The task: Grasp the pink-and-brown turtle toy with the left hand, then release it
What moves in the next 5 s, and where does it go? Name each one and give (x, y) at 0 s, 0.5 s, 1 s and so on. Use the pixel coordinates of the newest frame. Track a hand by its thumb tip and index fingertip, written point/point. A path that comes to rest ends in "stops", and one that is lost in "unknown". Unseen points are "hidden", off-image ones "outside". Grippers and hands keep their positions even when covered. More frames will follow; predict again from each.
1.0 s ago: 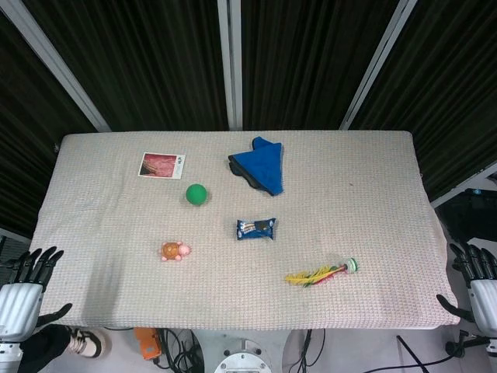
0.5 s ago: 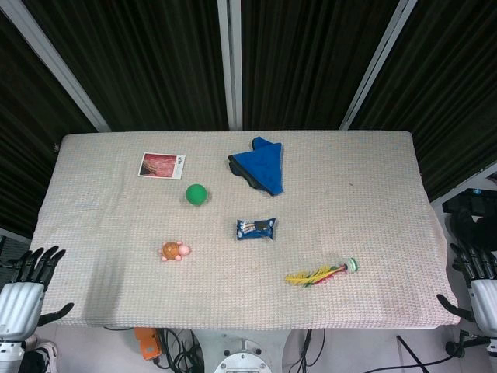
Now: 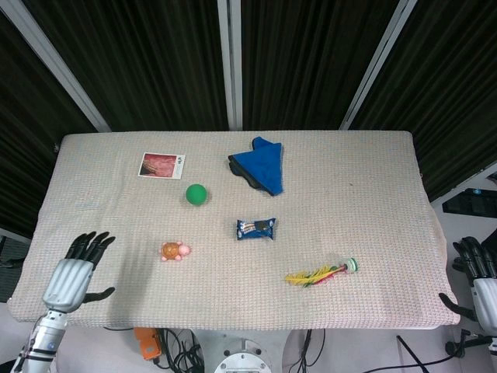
left hand: (114, 289)/(115, 238) (150, 270)/(154, 229) (162, 265)/(167, 232) (169, 263)/(173, 237) (167, 260)/(166, 245) (169, 260)/(167, 246) (168, 260)/(169, 244) (168, 258)/(166, 246) (169, 259)/(171, 238) (167, 261)/(171, 239) (169, 259)/(167, 246)
right hand: (440, 295)/(454, 243) (446, 292)/(461, 243) (452, 286)/(461, 244) stops

